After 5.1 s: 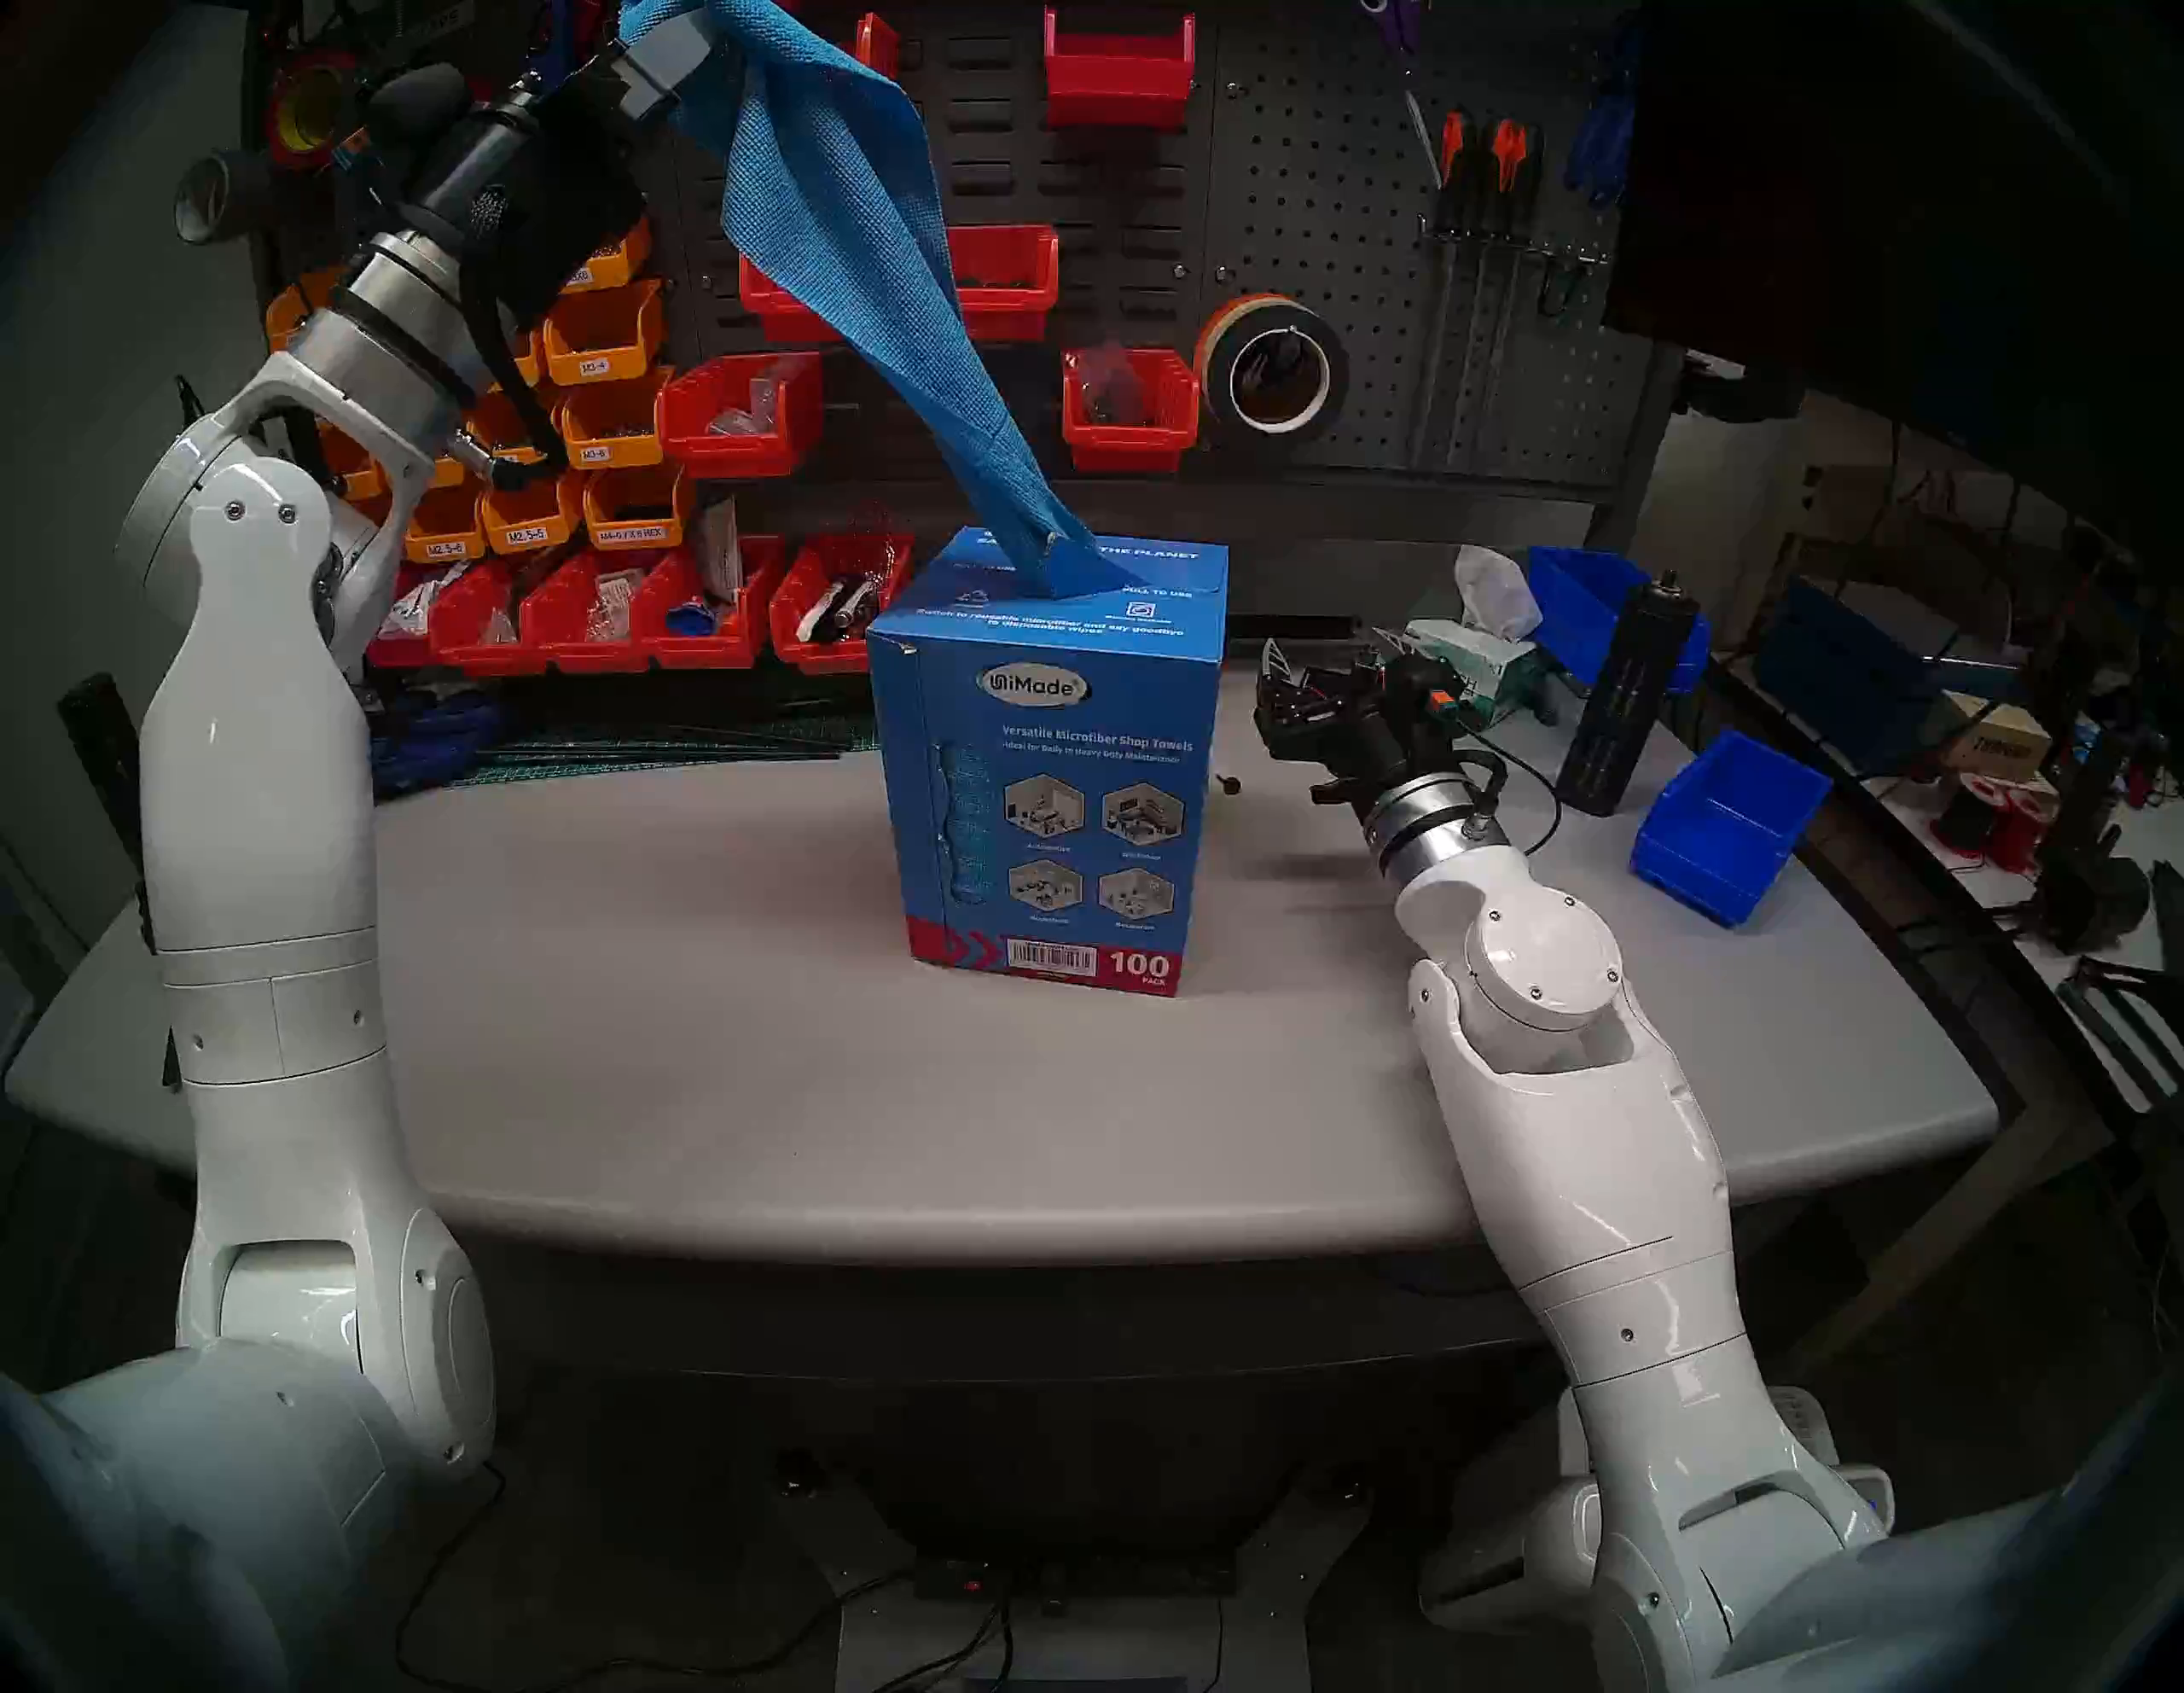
robot's right gripper: (1392, 669)/(1292, 680) (1392, 669)/(1292, 680) (1392, 669)/(1292, 680) (1393, 668)/(1293, 679) (1438, 626)/(1335, 636) (1463, 530)/(1353, 547) (1468, 460)/(1355, 486) (1452, 393)/(1337, 421) (1379, 355)/(1265, 387) (1352, 370)/(1241, 403) (1317, 356)/(1207, 389)

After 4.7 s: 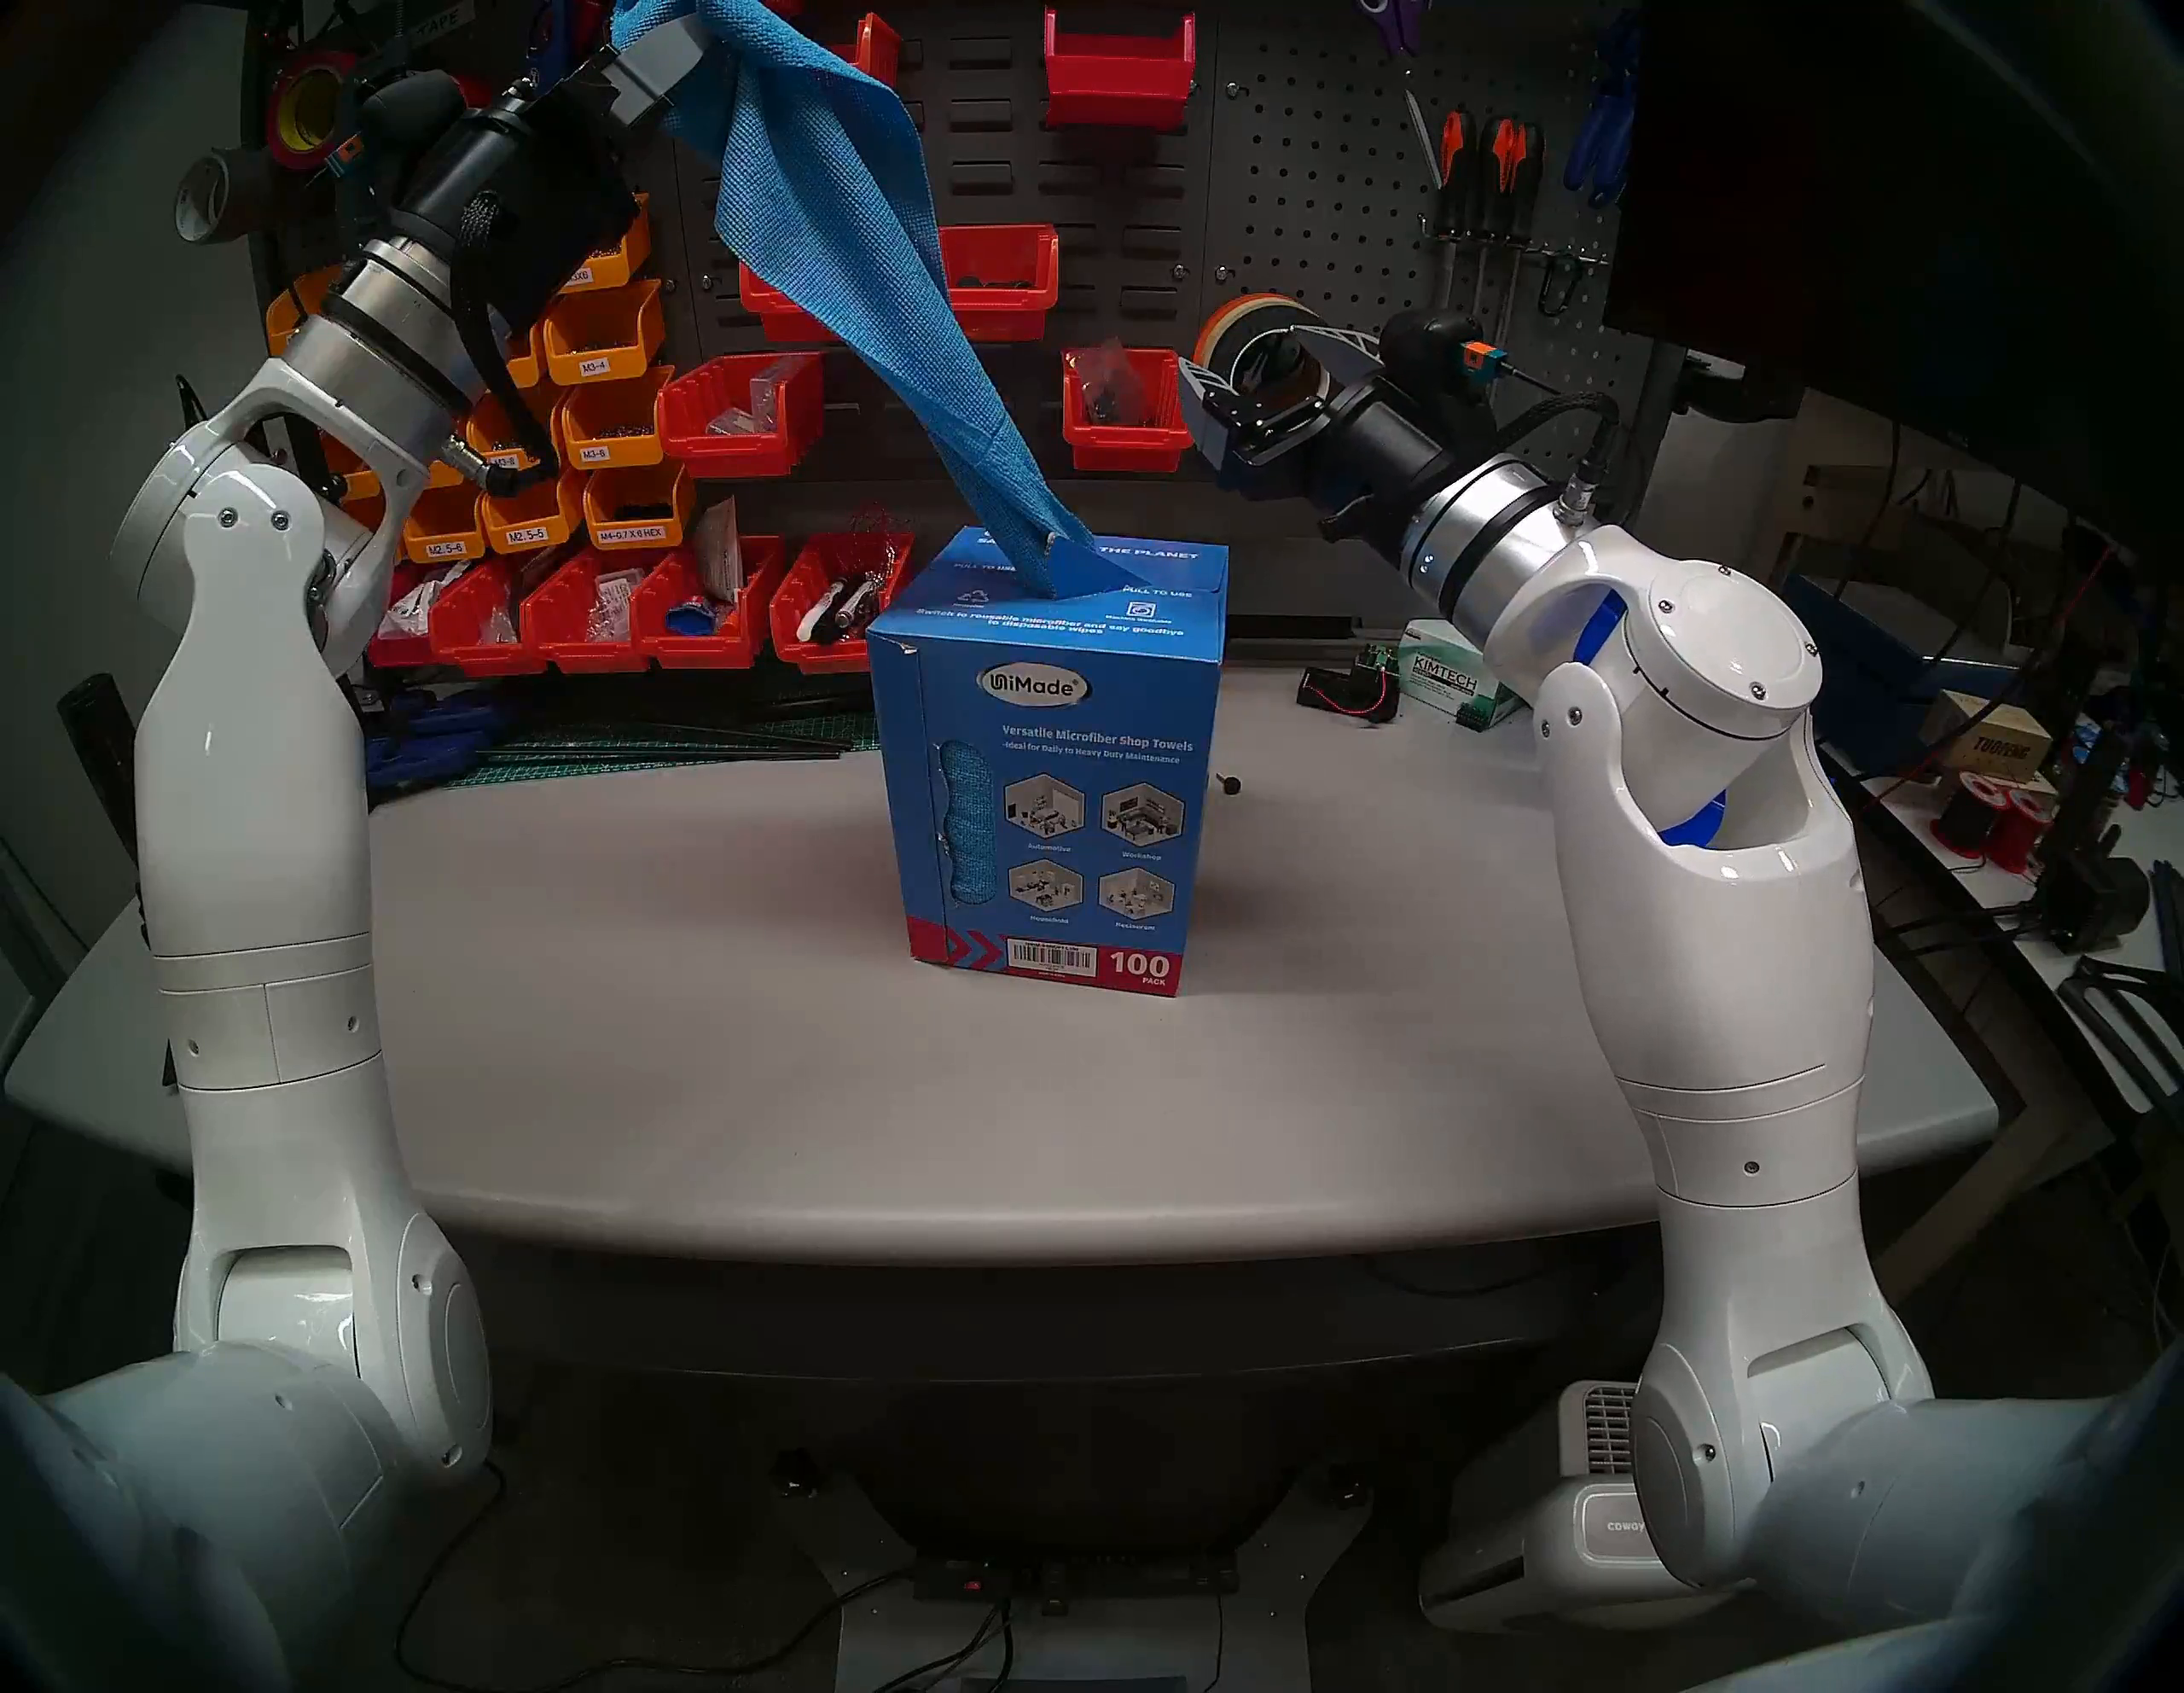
robot's right gripper: (1341, 366)/(1232, 399) (1280, 356)/(1171, 391) (1214, 358)/(1106, 399) (1176, 374)/(1073, 416) (1124, 380)/(1022, 428) (1103, 399)/(1005, 444) (1082, 379)/(984, 425) (1043, 323)/(942, 377) (1011, 305)/(909, 364) (977, 319)/(917, 355) (949, 329)/(946, 331)

